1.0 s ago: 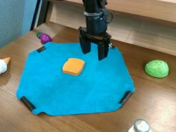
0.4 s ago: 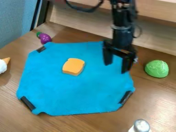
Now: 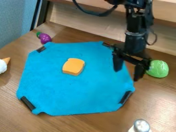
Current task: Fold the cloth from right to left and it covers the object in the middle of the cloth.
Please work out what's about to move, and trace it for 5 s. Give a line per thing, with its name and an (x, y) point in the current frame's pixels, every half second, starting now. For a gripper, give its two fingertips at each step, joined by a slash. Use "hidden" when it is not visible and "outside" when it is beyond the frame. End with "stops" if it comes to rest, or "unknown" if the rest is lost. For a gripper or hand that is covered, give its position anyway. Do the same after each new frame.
blue cloth: (76, 79) (76, 79) (76, 79) (77, 79) (77, 78) (77, 78) (78, 78) (73, 75) (69, 73) (67, 73) (65, 75)
toy bread slice: (74, 67) (74, 67) (74, 67) (75, 67) (78, 68) (82, 69) (85, 69) hidden hidden hidden hidden
black robot gripper: (118, 71)/(137, 80) (119, 88)/(140, 100) (117, 100)/(137, 112) (119, 98)/(135, 107) (117, 87)/(128, 93) (115, 76)/(122, 80) (113, 66)/(115, 66) (86, 54)/(89, 54) (67, 48)/(70, 48) (59, 52)/(62, 52) (53, 60)/(56, 59)

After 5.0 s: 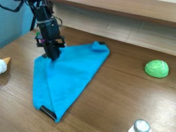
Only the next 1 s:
black robot gripper: (53, 60)/(56, 59) (60, 55)/(69, 57) (66, 51)/(83, 54)

